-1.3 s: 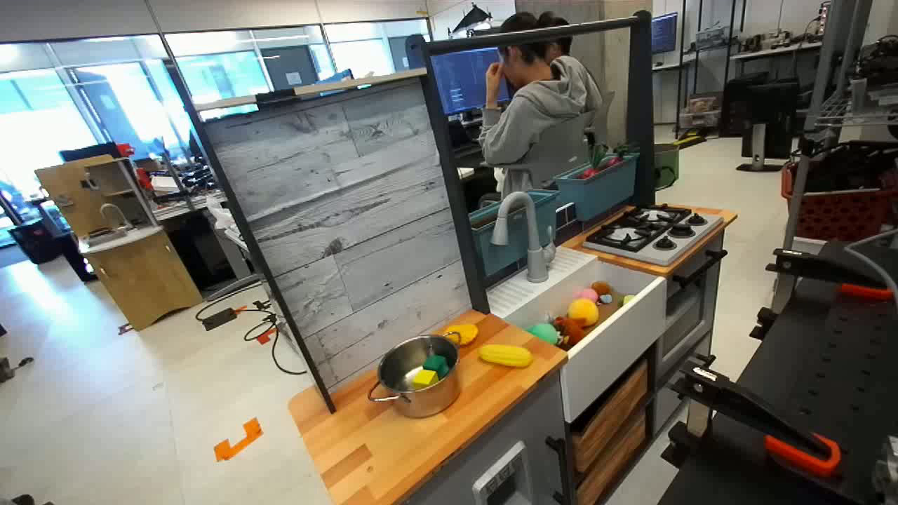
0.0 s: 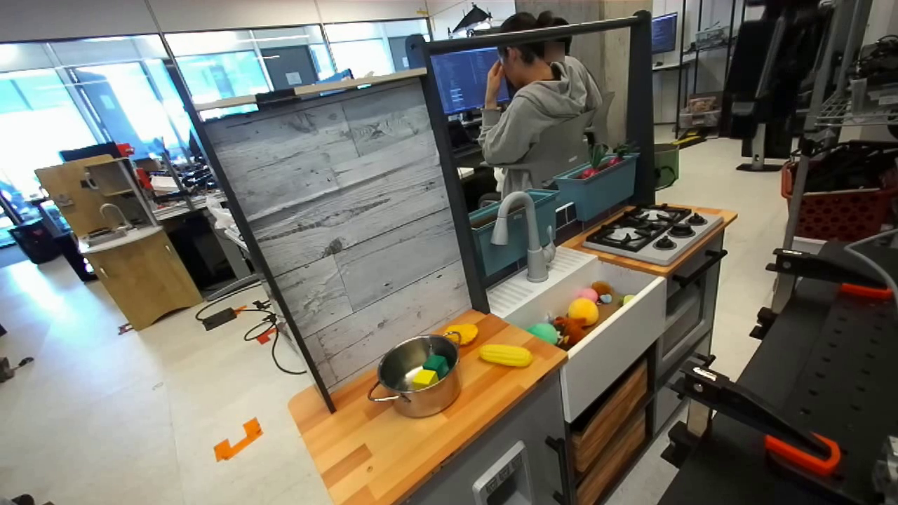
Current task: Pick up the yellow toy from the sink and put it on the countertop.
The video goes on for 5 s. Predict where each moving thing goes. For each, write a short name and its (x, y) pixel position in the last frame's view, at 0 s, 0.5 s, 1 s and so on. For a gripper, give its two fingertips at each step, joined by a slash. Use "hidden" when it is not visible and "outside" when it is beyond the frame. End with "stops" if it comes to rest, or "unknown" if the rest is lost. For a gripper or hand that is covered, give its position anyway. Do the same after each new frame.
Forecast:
yellow plush ball: (582, 313) (582, 313) (582, 313) (582, 313) (582, 313) (575, 313) (579, 313) (582, 309) (581, 307) (580, 305) (581, 285)
gripper: (776, 121)/(742, 140) (704, 185)/(651, 198) (658, 249)/(607, 253) (635, 282)/(591, 282) (633, 301)/(591, 300) (598, 302)/(558, 295) (595, 316)/(555, 308) (607, 319)/(567, 313) (607, 314)/(578, 311) (594, 317)/(582, 316) (587, 292)/(576, 291)

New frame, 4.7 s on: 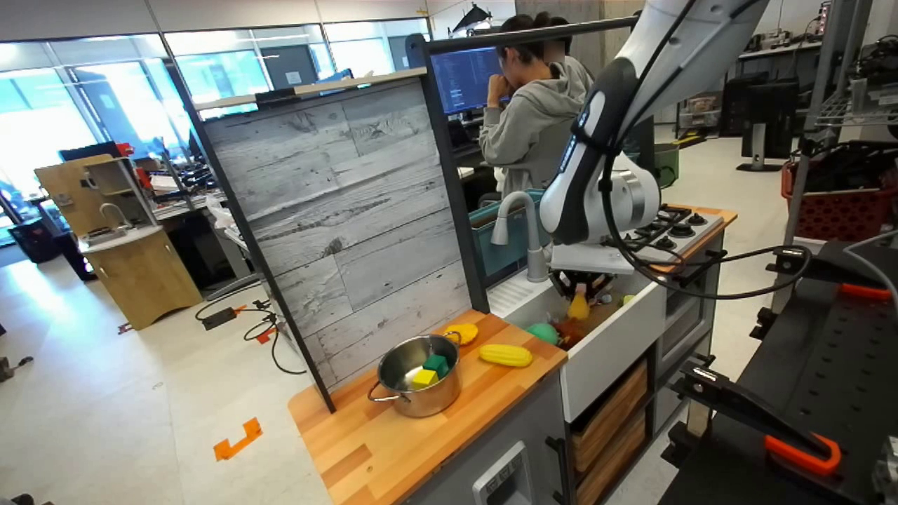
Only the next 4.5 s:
yellow plush ball: (579, 304) (582, 269) (585, 233) (525, 238) (490, 210) (478, 232) (495, 314) (498, 331) (505, 336) (512, 341)
gripper: (585, 310)/(574, 309) (604, 274)/(592, 273) (592, 243)/(580, 239) (530, 247)/(517, 243) (495, 213)/(481, 212) (482, 232)/(470, 232) (504, 327)/(492, 327) (503, 332)/(491, 332) (518, 341)/(492, 343) (529, 342)/(484, 344)

